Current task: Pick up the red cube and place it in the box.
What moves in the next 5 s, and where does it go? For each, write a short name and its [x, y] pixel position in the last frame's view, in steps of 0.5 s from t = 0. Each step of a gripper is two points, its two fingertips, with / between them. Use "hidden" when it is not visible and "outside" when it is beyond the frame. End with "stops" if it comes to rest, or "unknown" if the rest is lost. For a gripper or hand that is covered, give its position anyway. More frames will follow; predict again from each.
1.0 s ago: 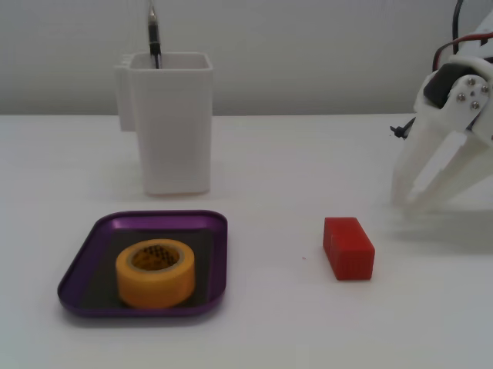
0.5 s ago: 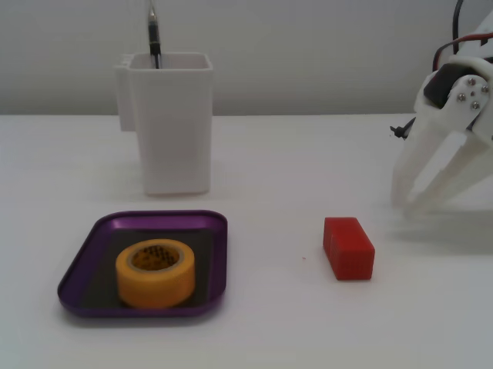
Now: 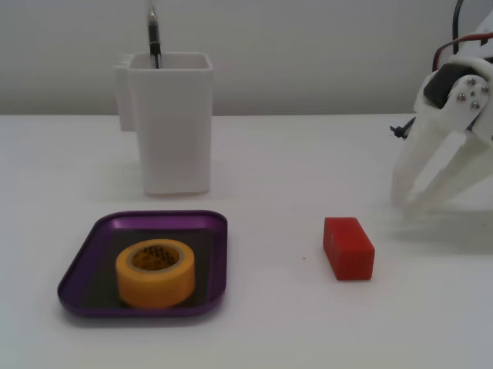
red block: [348, 248] [348, 248] [348, 248] [348, 248] [345, 242] [327, 209] [254, 172] [195, 173] [172, 201] [171, 215] [170, 226]
white gripper: [397, 204]/[408, 213] [369, 130]/[374, 144] [345, 178]/[380, 187] [320, 226]/[386, 231] [308, 258]/[383, 262] [295, 221]/[354, 224] [222, 184]/[273, 193] [166, 183]/[213, 197] [147, 207]/[190, 221] [150, 208]/[198, 220] [150, 188]/[203, 199]

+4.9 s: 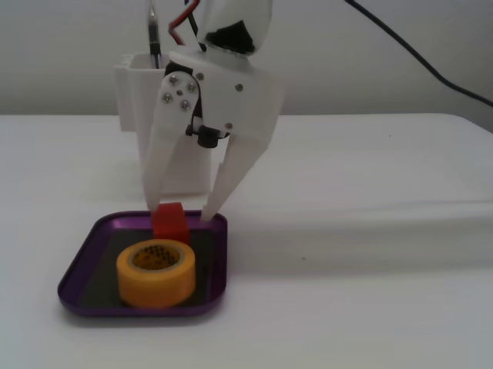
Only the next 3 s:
white gripper: [153, 210]/[205, 219] [139, 98]/[196, 118] outside outside [345, 115]/[381, 154] [356, 176]/[388, 204] [379, 193]/[388, 204]

